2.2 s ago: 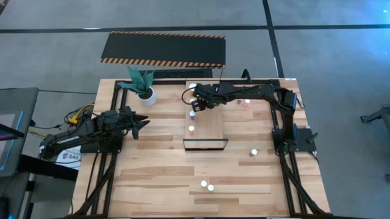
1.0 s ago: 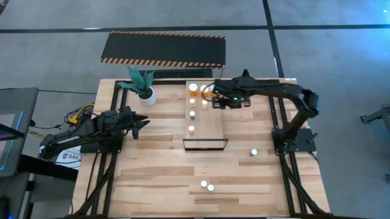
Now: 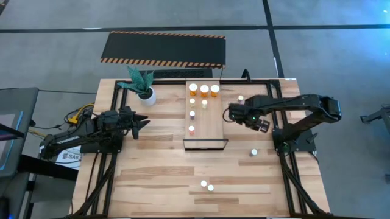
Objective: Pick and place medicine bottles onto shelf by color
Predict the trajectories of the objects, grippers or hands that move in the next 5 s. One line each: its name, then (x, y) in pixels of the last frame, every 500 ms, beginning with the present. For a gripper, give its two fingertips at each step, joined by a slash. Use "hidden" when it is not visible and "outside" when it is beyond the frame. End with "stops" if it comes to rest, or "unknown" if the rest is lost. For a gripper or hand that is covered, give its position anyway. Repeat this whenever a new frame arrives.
dark bottle with white cap: (253, 153) hidden hidden hidden hidden hidden hidden hidden hidden hidden (210, 118)
robot's right gripper: (242, 124)/(251, 127) (248, 142)/(256, 148) (249, 147)/(260, 157) (246, 148)/(258, 158) (247, 149)/(255, 156) (248, 150)/(253, 154) (247, 146)/(252, 150) (246, 133)/(250, 136) (233, 120)/(237, 121) (218, 116)/(222, 116) (208, 118)/(213, 117)

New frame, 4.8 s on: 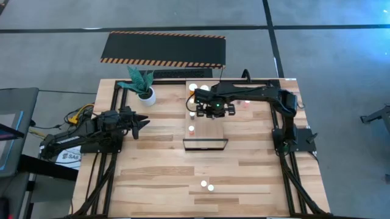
dark bottle with white cap: (213, 117) (209, 118) hidden hidden hidden hidden hidden hidden (205, 117) hidden hidden
robot's right gripper: (212, 117)/(216, 117) (204, 118)/(209, 118) (202, 118)/(207, 117) (202, 118)/(207, 117) (203, 120)/(207, 119) (202, 120)/(207, 118) (202, 120)/(206, 118) (200, 118)/(208, 117) (201, 118)/(211, 116) (205, 121)/(214, 119) (221, 126)/(231, 127)

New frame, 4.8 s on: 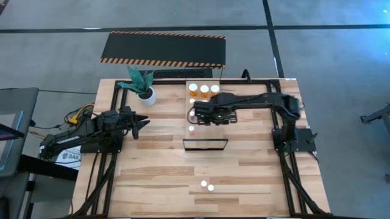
pink bottle with white cap: hidden (247, 103) hidden hidden (247, 103) (247, 103) (246, 103) (244, 105) (242, 108) (240, 110) hidden
robot's right gripper: (210, 123)/(220, 122) (235, 130)/(245, 133) (243, 113)/(251, 118) (247, 98)/(254, 105) (245, 99)/(250, 106) (244, 99)/(250, 106) (243, 100)/(248, 106) (244, 101)/(247, 105) (243, 105)/(246, 108) (236, 111)/(240, 113) (227, 115)/(232, 116)

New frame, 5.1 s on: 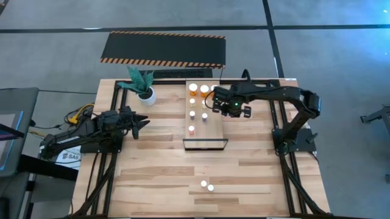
robot's right gripper: (225, 116)/(230, 117) (215, 119)/(220, 120) (210, 125)/(215, 125) (208, 128)/(213, 128) (205, 127)/(210, 127) (204, 127)/(209, 127) (202, 127)/(207, 127) (202, 129)/(207, 128) stops

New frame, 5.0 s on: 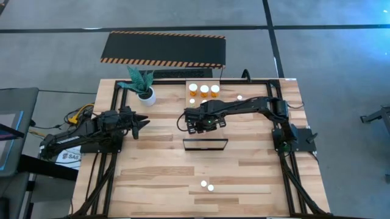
robot's right gripper: (201, 131)/(206, 130) (201, 131)/(210, 129) (204, 125)/(214, 124) (224, 121)/(235, 123) (240, 134)/(250, 138) (234, 159)/(245, 160) (219, 179)/(229, 174) (209, 197)/(216, 187) (209, 193)/(216, 184) stops

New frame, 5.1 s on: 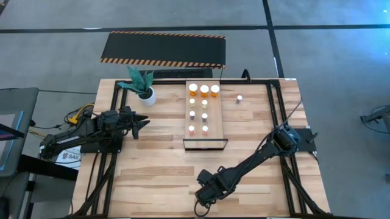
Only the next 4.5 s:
robot's right gripper: (208, 192)/(213, 185) (211, 188)/(215, 184) (220, 163)/(224, 160) (242, 151)/(247, 150) (243, 127)/(247, 128) (227, 113)/(231, 113) (214, 107)/(219, 107) stops

